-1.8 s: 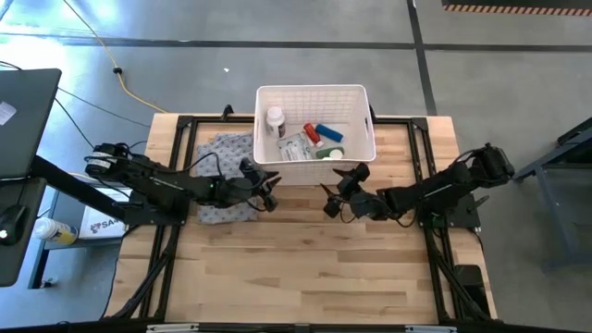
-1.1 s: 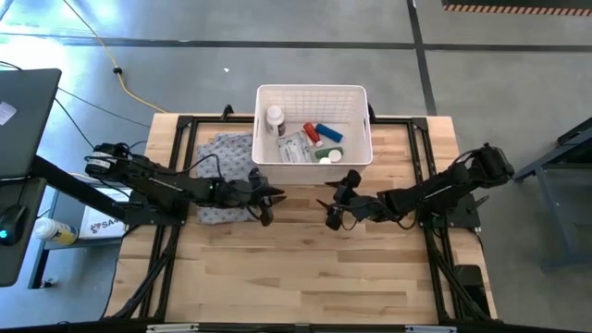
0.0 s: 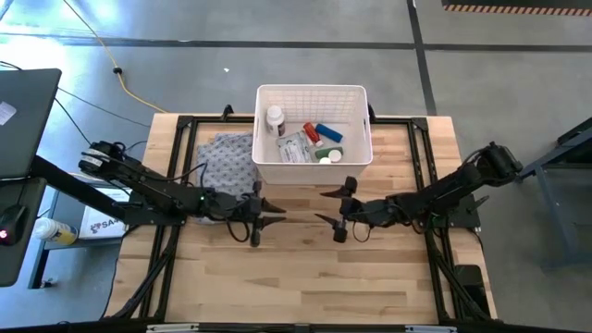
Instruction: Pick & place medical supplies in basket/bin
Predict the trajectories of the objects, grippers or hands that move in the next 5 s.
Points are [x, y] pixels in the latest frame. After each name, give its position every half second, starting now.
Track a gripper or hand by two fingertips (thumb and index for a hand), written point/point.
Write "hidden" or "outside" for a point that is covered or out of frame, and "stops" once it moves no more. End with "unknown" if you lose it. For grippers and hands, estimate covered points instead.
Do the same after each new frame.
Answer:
robot's left gripper: [286, 211]/[286, 219] [276, 208]/[276, 216] [270, 207]/[270, 215] [262, 201]/[262, 209] [257, 200]/[256, 208] [260, 206]/[259, 214] [249, 201]/[248, 209] [234, 194]/[233, 202] [226, 191]/[226, 195] [227, 192]/[227, 194] [229, 186]/[229, 188]
robot's right gripper: [314, 214]/[319, 196] [323, 211]/[328, 193] [331, 210]/[335, 192] [348, 209]/[351, 192] [360, 206]/[361, 192] [358, 206]/[359, 194] [362, 205]/[362, 196] [368, 196]/[368, 193] [373, 189]/[373, 189] [370, 181]/[370, 181] [370, 177]/[370, 176]

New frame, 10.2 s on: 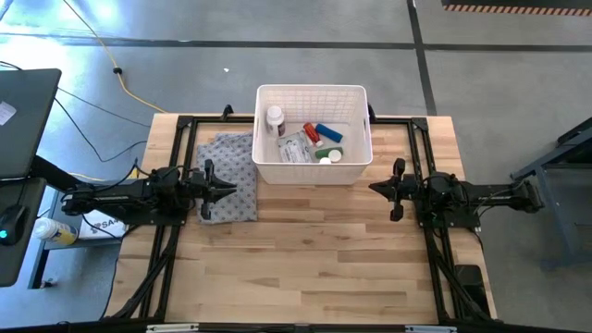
human hand: outside outside outside outside outside [0, 248]/[4, 229] [0, 230]/[9, 213] [0, 228]/[3, 212] stops

